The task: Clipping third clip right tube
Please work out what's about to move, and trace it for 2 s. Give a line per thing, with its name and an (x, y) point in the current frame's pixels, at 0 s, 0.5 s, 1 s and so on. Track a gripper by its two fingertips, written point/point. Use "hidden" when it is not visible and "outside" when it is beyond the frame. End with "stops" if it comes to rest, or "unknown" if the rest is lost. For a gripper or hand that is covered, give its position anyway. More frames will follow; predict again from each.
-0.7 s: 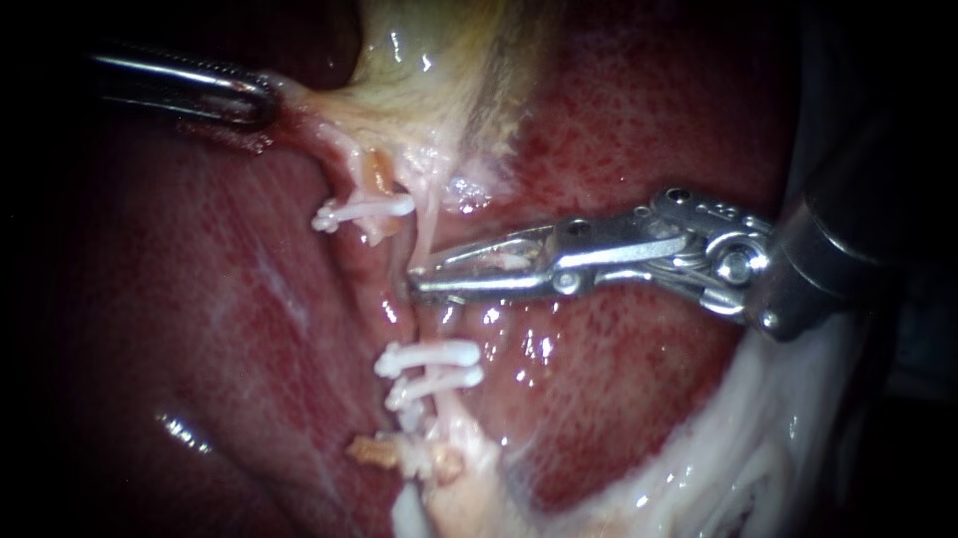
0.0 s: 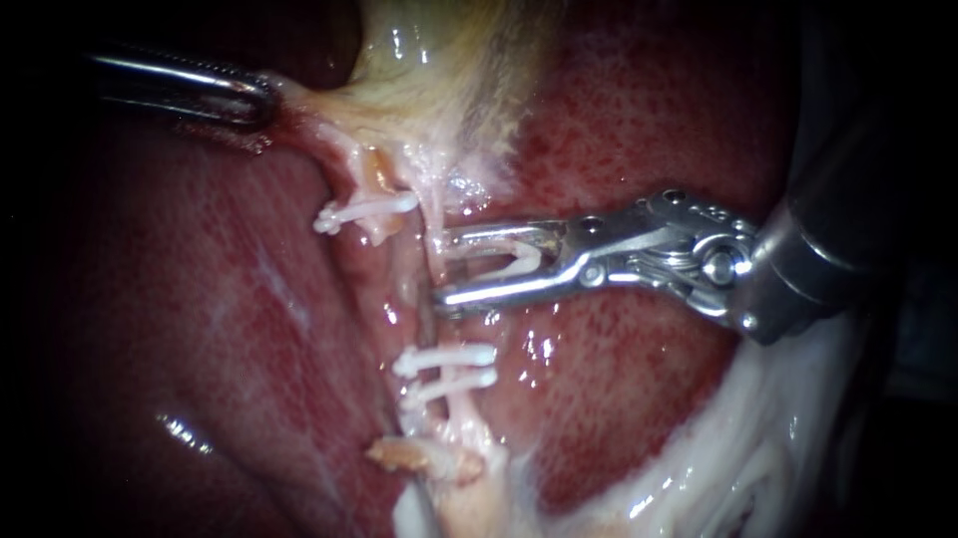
white surgical clip: (489, 265) (494, 269) (475, 270) (456, 270) (437, 271)
right gripper: (443, 238)/(434, 300) (448, 247)/(446, 303) (424, 250)/(426, 303) (400, 253)/(405, 302) (376, 256)/(385, 302)

